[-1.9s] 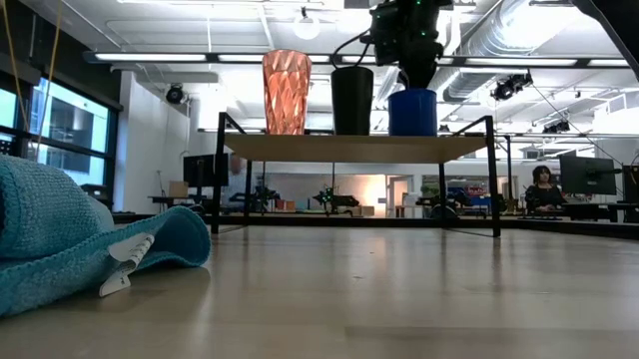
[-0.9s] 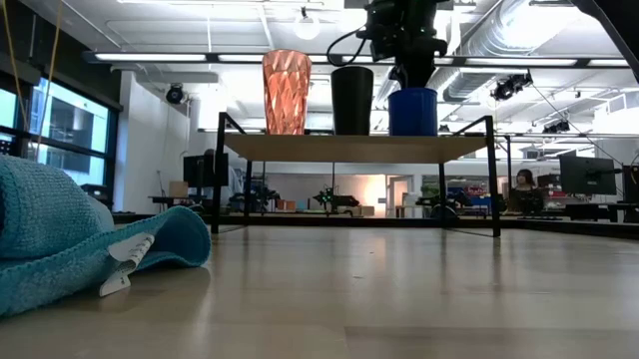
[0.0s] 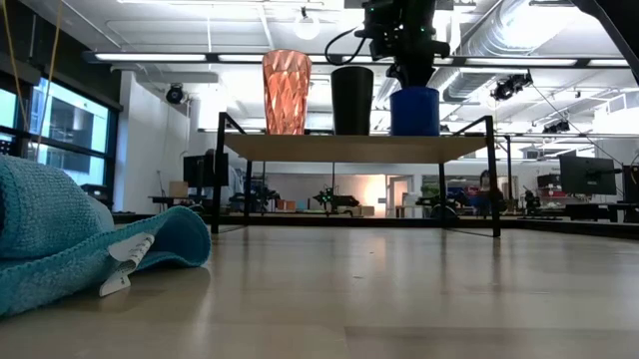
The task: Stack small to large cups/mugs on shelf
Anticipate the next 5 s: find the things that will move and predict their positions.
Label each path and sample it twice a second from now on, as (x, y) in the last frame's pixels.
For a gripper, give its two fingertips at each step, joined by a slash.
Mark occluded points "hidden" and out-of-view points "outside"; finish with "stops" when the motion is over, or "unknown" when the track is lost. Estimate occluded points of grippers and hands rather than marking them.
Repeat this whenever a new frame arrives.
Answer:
robot's right gripper: (409, 109)/(408, 109) (409, 109)/(408, 109) (409, 108)/(406, 109) (410, 109)/(408, 110) (410, 109)/(408, 110) (412, 103)/(410, 105) (423, 70)/(422, 71) outside outside outside outside

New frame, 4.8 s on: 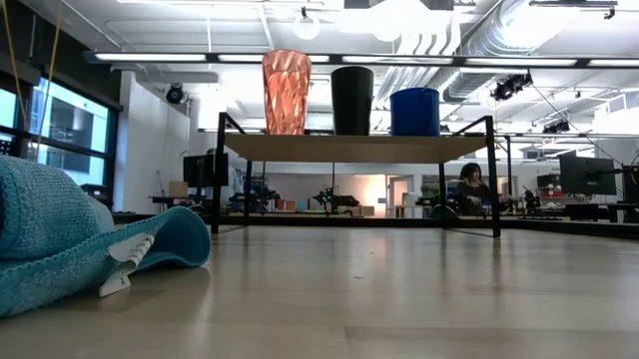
robot's left gripper: outside outside outside outside outside (154, 27)/(153, 23) (153, 56)/(152, 52) (152, 62)/(151, 58) (151, 63)/(151, 59) (149, 69)/(149, 65) (148, 72)/(148, 67)
robot's right gripper: outside outside outside outside outside outside/(496, 5) (485, 66)/(485, 74) (499, 73)/(499, 81) (489, 79)/(487, 88) (492, 70)/(489, 80) (493, 73)/(490, 82)

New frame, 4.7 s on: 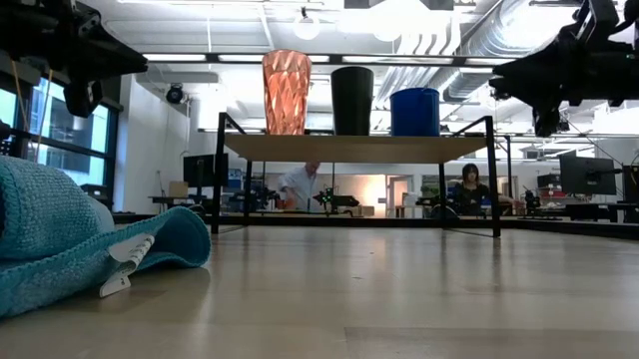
robot's left gripper: (148, 68)/(148, 64) (148, 75)/(148, 71) (138, 99)/(139, 95) (150, 17)/(148, 12) (150, 24)/(146, 19) (142, 17)/(137, 12) (135, 15)/(130, 10) (145, 60)/(141, 56) (150, 71)/(147, 68) stops
robot's right gripper: (492, 72)/(489, 82) (493, 87)/(491, 96) (493, 87)/(491, 96) (493, 87)/(491, 96) (493, 88)/(491, 96) (492, 89)/(490, 97) (492, 89)/(490, 97) (492, 89)/(490, 97) (493, 88)/(490, 96) (500, 105)/(495, 113) (511, 81)/(502, 90)

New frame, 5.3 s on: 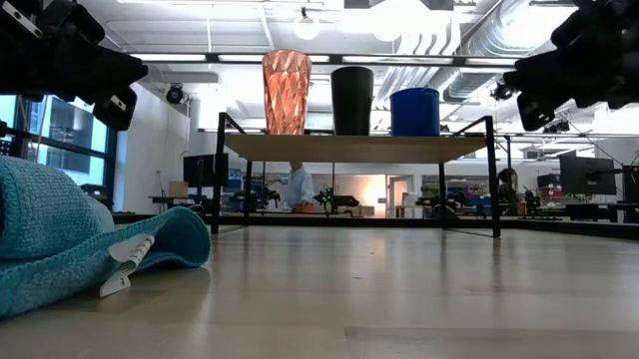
robot's right gripper: (516, 67)/(506, 76) (523, 39)/(513, 49) (526, 37)/(515, 46) outside (525, 5)/(516, 13) (527, 5)/(517, 13) (535, 13)/(523, 21) (521, 43)/(511, 51) (505, 77)/(499, 83) (507, 82)/(500, 89) (508, 82)/(501, 89)

